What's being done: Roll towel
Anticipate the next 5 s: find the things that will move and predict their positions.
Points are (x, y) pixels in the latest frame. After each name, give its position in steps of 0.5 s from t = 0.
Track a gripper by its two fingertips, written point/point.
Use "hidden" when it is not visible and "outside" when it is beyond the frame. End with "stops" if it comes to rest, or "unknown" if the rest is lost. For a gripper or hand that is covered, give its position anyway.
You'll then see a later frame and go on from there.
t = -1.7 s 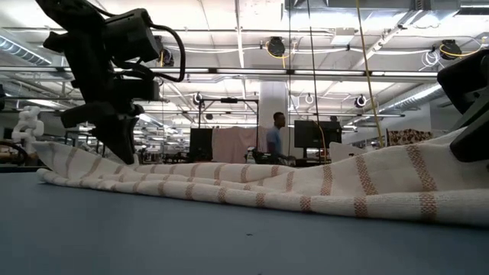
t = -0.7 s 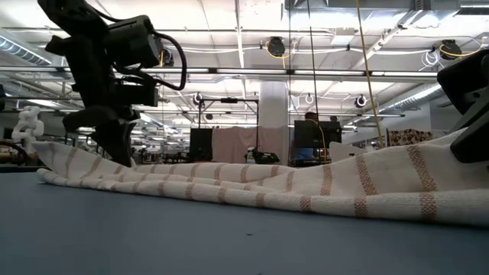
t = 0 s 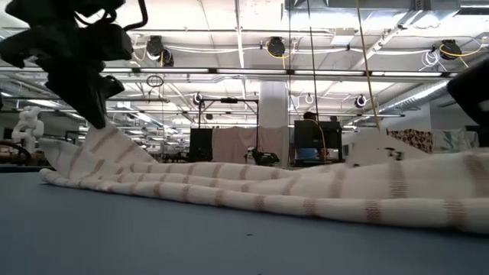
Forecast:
white striped towel: (290, 184) (294, 176) (299, 177) (306, 180) (310, 181) (313, 183) (313, 183) (313, 183) (313, 182) (312, 179) (299, 170)
robot's left gripper: (104, 126)/(103, 126) (46, 132)/(44, 132) (43, 141)/(31, 139) (28, 141)/(16, 134) (27, 146)/(9, 141) (27, 161)/(5, 161) (19, 154)/(0, 154) (36, 168)/(11, 180) (36, 165)/(7, 181) (40, 172)/(37, 174) (65, 118)/(63, 119)

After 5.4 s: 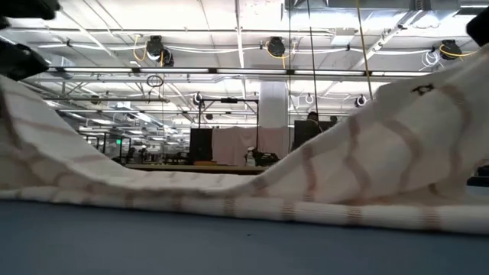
white striped towel: (271, 180) (284, 171) (283, 165) (263, 138) (277, 131) (280, 145) (281, 159) (280, 162) (280, 159) stops
robot's left gripper: (2, 121)/outside (1, 135)/outside outside (112, 71)/(112, 71) (165, 60)/(165, 60) (146, 106)/(145, 106) (130, 134)/(130, 134) (143, 126)/(142, 126) (179, 97)/(179, 97) (162, 113)/(162, 113) (142, 134)/(142, 135)
robot's right gripper: outside outside outside (407, 21)/(407, 22) (391, 22)/(391, 23) (405, 71)/(405, 71) (433, 136)/(432, 136) (417, 126)/(416, 126) (391, 80)/(391, 80) (391, 100)/(391, 100) (401, 117)/(400, 117)

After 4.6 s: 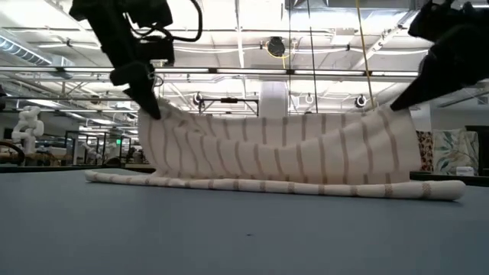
white striped towel: (280, 154) (280, 158) (279, 162) (277, 167) (276, 176) (279, 178) (277, 179) (270, 180) (264, 182) (259, 183) (253, 183)
robot's left gripper: (158, 118)/(158, 118) (142, 134)/(141, 134) (137, 134)/(137, 134) (134, 135)/(133, 136) (123, 139)/(119, 138) (161, 125)/(157, 122) (121, 174)/(120, 174) (149, 150)/(148, 149) (123, 183)/(123, 183) (180, 121)/(179, 119) (132, 185)/(130, 185)
robot's right gripper: (392, 109)/(392, 109) (404, 116)/(404, 116) (409, 130)/(409, 130) (419, 142)/(417, 143) (431, 137)/(425, 140) (385, 121)/(385, 123) (379, 181)/(379, 181) (376, 166)/(376, 166) (318, 122)/(318, 122) (296, 186)/(296, 186) (280, 159)/(280, 159)

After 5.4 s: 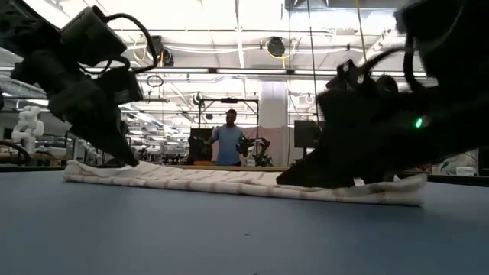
white striped towel: (246, 183) (241, 185) (241, 185) (243, 185) (246, 186) (246, 187) (245, 187) (246, 188) (248, 189) (247, 191) (238, 195)
robot's left gripper: (137, 165)/(135, 163) (112, 187)/(112, 187) (112, 157)/(112, 154) (77, 181)/(80, 180) (101, 169)/(104, 168) (120, 176)/(123, 177) (144, 172)/(148, 173) (169, 162)/(171, 161) (171, 88)/(168, 83) (159, 146)/(159, 144) (159, 181)/(161, 182)
robot's right gripper: (280, 187)/(280, 187) (273, 139)/(273, 139) (288, 115)/(288, 115) (298, 188)/(298, 188) (302, 184)/(302, 184) (296, 135)/(296, 135) (323, 180)/(323, 180) (316, 188)/(316, 188) (334, 124)/(334, 124) (328, 182)/(328, 182) (336, 192)/(336, 192)

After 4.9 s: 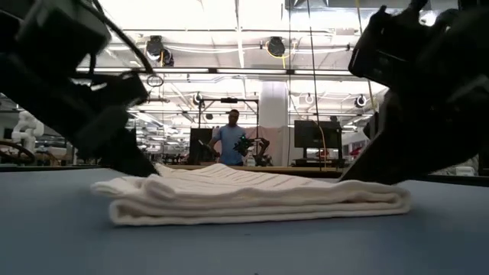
white striped towel: (241, 196) (224, 190) (220, 189) (215, 191) (212, 192) (212, 192) (196, 195) (191, 196) stops
robot's left gripper: (159, 180)/(161, 180) (168, 180)/(170, 181) (160, 132)/(159, 131) (158, 180)/(158, 180) (177, 165)/(177, 166) (178, 158)/(179, 158) (181, 178)/(181, 178) (199, 148)/(199, 148) (151, 87)/(141, 81) (94, 43)/outside (117, 137)/(0, 135)
robot's right gripper: (333, 194)/(333, 194) (320, 167)/(320, 167) (283, 162)/(283, 162) (280, 201)/(280, 201) (257, 166)/(257, 166) (239, 143)/(239, 143) (253, 186)/(253, 186) (251, 143)/(251, 143) (336, 105)/(331, 108) (323, 175)/(303, 175) (313, 203)/(300, 195)

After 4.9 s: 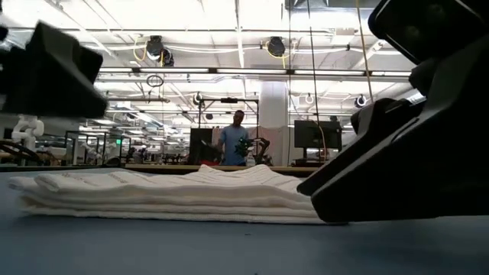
white striped towel: (191, 196) (191, 196) (192, 197) (191, 197) (187, 198) (183, 196) (171, 187) (168, 176) (168, 177) (168, 178) (176, 173)
robot's left gripper: (114, 108)/outside (119, 216)/(34, 251) (102, 240)/(39, 271) (99, 242)/(95, 243) (103, 209)/(100, 209) (114, 203)/(107, 202) (125, 67)/(79, 41) (190, 108)/(167, 98) (231, 156)/(228, 157) (218, 197)/(217, 198) (236, 186)/(236, 186)
robot's right gripper: (313, 203)/(299, 195) (302, 197)/(289, 181) (314, 183)/(296, 170) (348, 190)/(318, 167) (295, 229)/(283, 197) (285, 240)/(285, 237) (269, 168)/(269, 168) (239, 146)/(240, 148) (241, 147)/(242, 149) (243, 148)/(244, 150) (337, 162)/(317, 145)

